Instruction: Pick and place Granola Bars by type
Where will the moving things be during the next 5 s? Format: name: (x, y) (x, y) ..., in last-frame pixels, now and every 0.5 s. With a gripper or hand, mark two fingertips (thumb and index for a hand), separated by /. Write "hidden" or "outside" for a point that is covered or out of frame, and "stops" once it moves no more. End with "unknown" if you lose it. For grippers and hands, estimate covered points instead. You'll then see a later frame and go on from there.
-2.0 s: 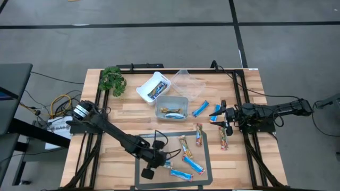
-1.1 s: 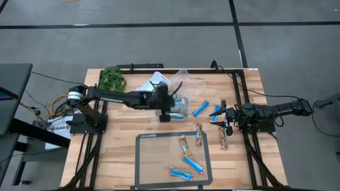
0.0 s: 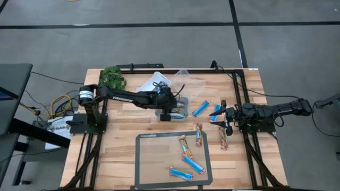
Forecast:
robot's left gripper: (174, 102)/(174, 107) (179, 114)/(176, 118) (181, 130)/(177, 133) (184, 147)/(180, 149) (188, 146)/(184, 149) (188, 147)/(183, 149) (189, 145)/(185, 147) (188, 146)/(187, 147) (186, 128)/(184, 129) (183, 124)/(182, 126) (186, 141)/(184, 143)

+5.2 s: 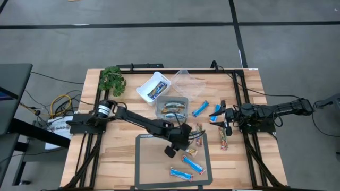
gold granola bar: (185, 148) (185, 148) (185, 148) (185, 148) (185, 139) (182, 117) (177, 105) (176, 108) (175, 112) stops
robot's left gripper: (187, 142)/(184, 146) (186, 147)/(182, 153) (188, 143)/(184, 148) (186, 146)/(185, 148) (188, 144)/(188, 145) (182, 115)/(182, 117) (174, 106)/(174, 107) (175, 108)/(175, 110) (178, 110)/(177, 116) (175, 144)/(171, 149) (175, 159)/(170, 164)

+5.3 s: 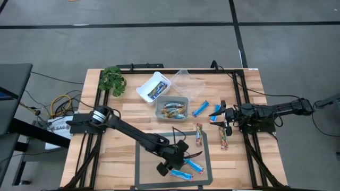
blue granola bar: (193, 164) (193, 164) (193, 164) (193, 164) (195, 164) (193, 145) (193, 107) (195, 74) (196, 66) (193, 74) (189, 81)
hand on the right: outside outside outside outside outside outside outside outside (180, 189)/(180, 184) (185, 187)/(184, 183) (189, 185)/(186, 182)
robot's left gripper: (183, 161)/(178, 166) (191, 159)/(187, 163) (191, 160)/(187, 165) (191, 159)/(188, 163) (191, 160)/(190, 162) (187, 142)/(186, 144) (186, 106)/(185, 109) (193, 70)/(194, 72) (191, 67)/(192, 69) (189, 76)/(190, 77) (185, 82)/(185, 83)

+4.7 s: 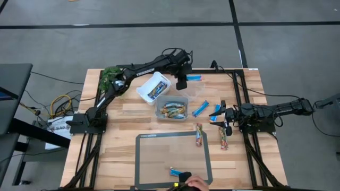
blue granola bar: (191, 78) (188, 83) (187, 87) hidden (186, 88) stops
robot's left gripper: (187, 79)/(187, 80) (185, 83)/(185, 85) (184, 79)/(185, 84) (188, 83)/(188, 89) (188, 115)/(186, 121) (185, 150)/(182, 158) (178, 179)/(174, 186) (177, 176)/(173, 183) (181, 171)/(178, 179) (184, 169)/(179, 179) (184, 169)/(181, 176)

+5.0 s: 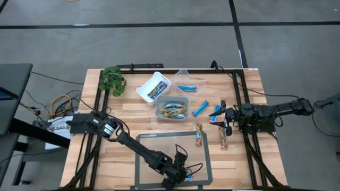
blue granola bar: (181, 175) (182, 175) (187, 161) (194, 137) (193, 118) (190, 100) (187, 82) stops
hand on the left: outside outside outside outside outside outside (170, 190)/(161, 186) (174, 189)/(164, 186) (181, 186)/(164, 185) outside outside
robot's left gripper: (184, 169)/(181, 176) (184, 173)/(182, 175) (189, 170)/(189, 171) (196, 140)/(196, 141) (193, 100)/(193, 101) (185, 79)/(185, 80) (187, 77)/(187, 78) (189, 81)/(189, 82) (190, 78)/(189, 81) (189, 77)/(188, 83) (174, 98)/(174, 103)

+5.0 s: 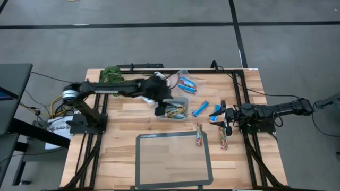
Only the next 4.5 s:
robot's left gripper: (174, 98)/(174, 103) (156, 108)/(156, 113) (143, 108)/(143, 114) (138, 106)/(138, 111) (134, 104)/(135, 110) stops
robot's right gripper: (210, 123)/(209, 117) (210, 123)/(209, 117) (210, 123)/(209, 117) (210, 123)/(209, 117) (210, 123)/(209, 117) (210, 123)/(209, 117) (210, 123)/(209, 117) (210, 121)/(210, 116) (202, 124)/(204, 121) (200, 133)/(204, 131)

